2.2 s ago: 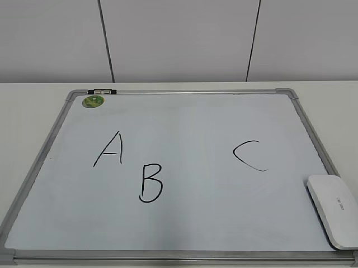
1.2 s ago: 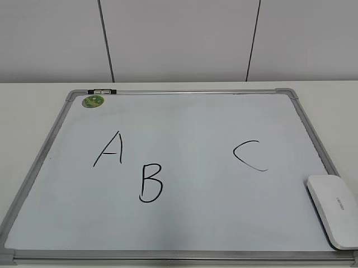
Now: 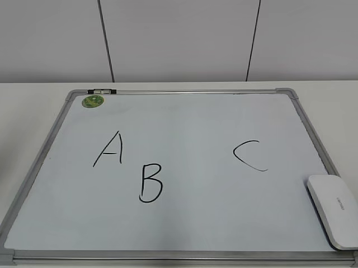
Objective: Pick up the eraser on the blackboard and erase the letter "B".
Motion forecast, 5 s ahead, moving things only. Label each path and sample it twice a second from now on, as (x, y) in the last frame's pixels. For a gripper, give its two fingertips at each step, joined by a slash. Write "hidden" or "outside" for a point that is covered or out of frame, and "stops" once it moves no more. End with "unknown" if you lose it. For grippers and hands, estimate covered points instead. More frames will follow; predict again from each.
robot's left gripper: outside outside/(28, 115) (25, 139)/(52, 139) (37, 137)/(59, 136) (43, 144)/(58, 143) (45, 143)/(59, 142) (46, 142)/(58, 142) (48, 146)/(59, 145) (54, 149)/(58, 149) (57, 149)/(57, 149) (57, 149)/(58, 149)

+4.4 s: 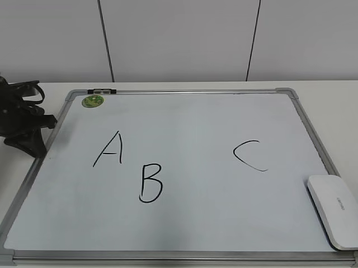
white eraser: (336, 211) (336, 211) (336, 211) (336, 211) (336, 211) (336, 211) (336, 211) (337, 205) (339, 192) (330, 177) (274, 156)
robot's right gripper: outside outside outside outside (340, 191)/outside (336, 194)/outside (327, 216)/outside (323, 221)/(356, 216) (327, 218)/outside (328, 181)/outside (263, 167)/(290, 154)

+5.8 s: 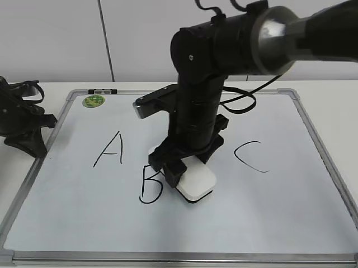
white eraser: (182, 173) (168, 176) (172, 171) (177, 166) (134, 197) (123, 208) (140, 193) (166, 172) (207, 151) (262, 136) (317, 120)
robot's right gripper: (174, 181)/(196, 164) (160, 187)/(181, 169) (167, 179)/(188, 161) (170, 175)/(189, 157) (128, 210)/(147, 185) (116, 224)/(135, 196) (132, 207)/(151, 182) (162, 180)/(181, 161) (180, 126)/(201, 109) (251, 82)/(276, 72) (305, 111)/(334, 108)

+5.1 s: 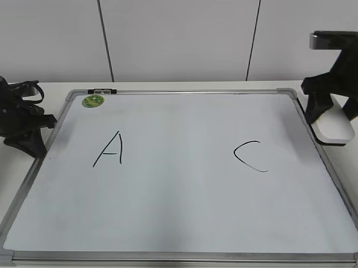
white eraser: (326, 118) (321, 128) (315, 137) (313, 141) (311, 145) stops
robot's left gripper: (57, 150)/(58, 150) (57, 150)/(58, 150) (57, 150)/(58, 150) (57, 150)/(58, 150) (57, 150)/(58, 150) (57, 150)/(58, 150) (46, 115)/(62, 113) (22, 50)/(40, 48) outside outside outside
robot's right gripper: (310, 118)/(339, 117) (308, 129)/(336, 127) (303, 139)/(330, 137) (301, 142)/(327, 141) (298, 147)/(325, 146) (296, 129)/(327, 128) (306, 97)/(338, 96) (336, 52)/outside outside outside outside

